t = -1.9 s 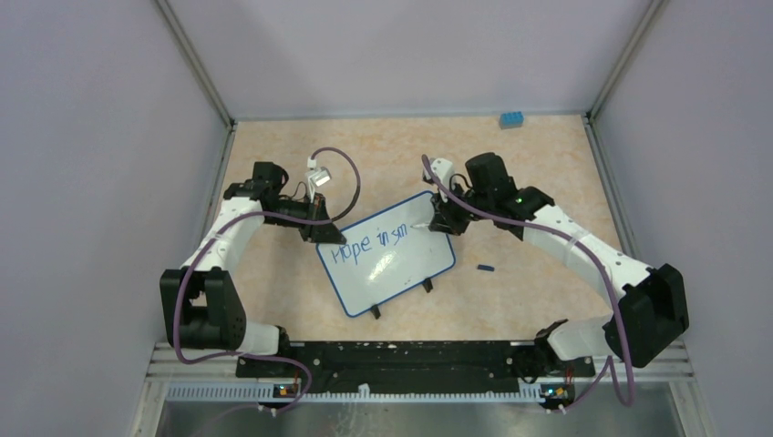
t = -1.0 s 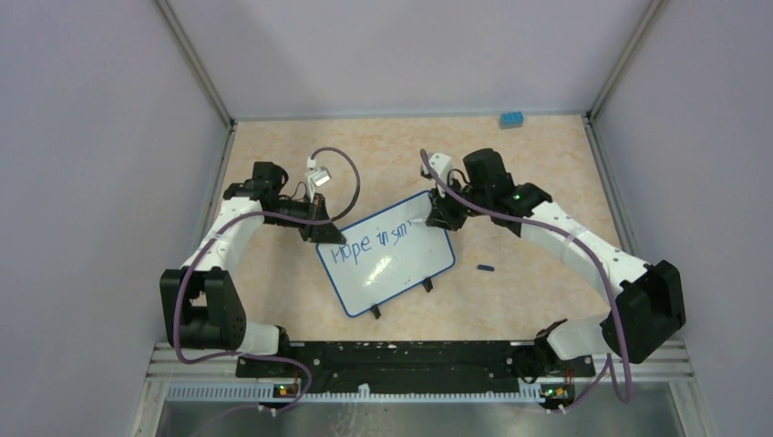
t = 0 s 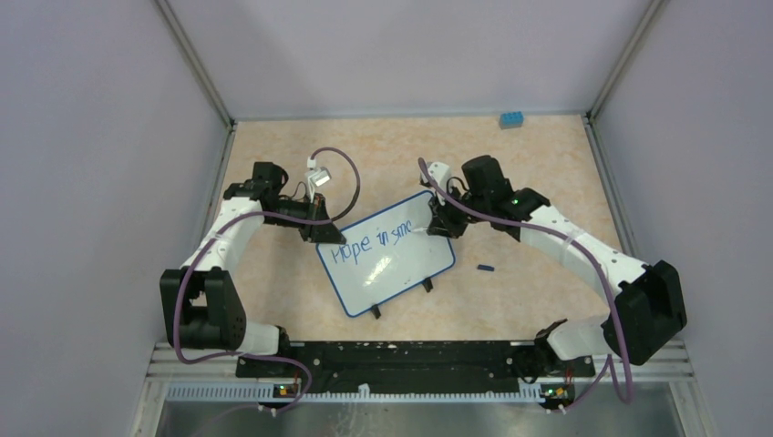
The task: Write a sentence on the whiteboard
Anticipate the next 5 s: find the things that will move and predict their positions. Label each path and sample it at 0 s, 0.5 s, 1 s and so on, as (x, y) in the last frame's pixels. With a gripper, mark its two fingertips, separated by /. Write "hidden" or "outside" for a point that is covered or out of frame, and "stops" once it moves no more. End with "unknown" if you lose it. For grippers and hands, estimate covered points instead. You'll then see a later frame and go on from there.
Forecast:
white marker pen: (428, 231) (428, 230) (429, 225) (428, 221) (428, 221) (430, 227) (430, 220) (430, 212) (430, 210) (434, 221) (435, 217)
robot's right gripper: (429, 229)/(429, 228) (430, 228)/(430, 226) (430, 223)/(431, 222) (430, 219)/(431, 218) (430, 220)/(431, 219) (432, 224)/(432, 223) (433, 224)/(434, 223) (432, 211)/(433, 210) (432, 208)/(433, 207) (435, 222)/(436, 221) (436, 216)/(437, 215)

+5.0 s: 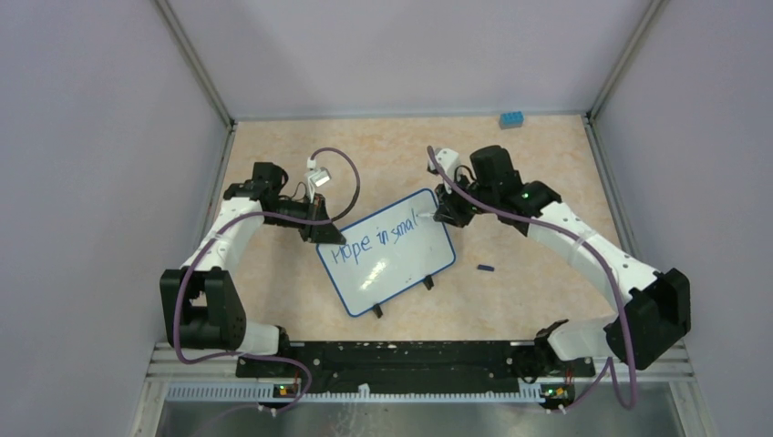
white marker pen: (435, 216) (432, 210) (434, 210) (438, 216) (435, 212) (409, 249) (387, 264) (381, 276) stops
robot's right gripper: (436, 215)/(437, 214) (435, 208)/(436, 207) (435, 209)/(436, 208) (441, 222)/(442, 221) (435, 210)/(436, 209) (408, 248)/(409, 247) (387, 261)/(387, 260) (383, 275)/(383, 274) stops

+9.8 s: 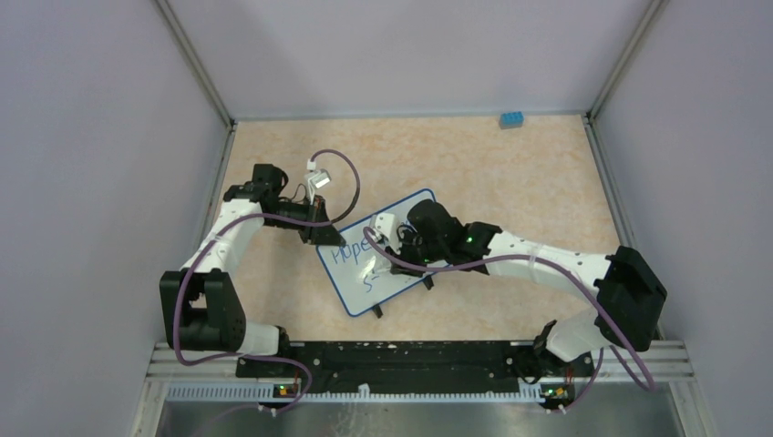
white marker pen: (389, 269) (392, 276) (396, 274) (399, 272) (400, 271) (402, 269) (403, 267) (401, 265) (399, 269) stops

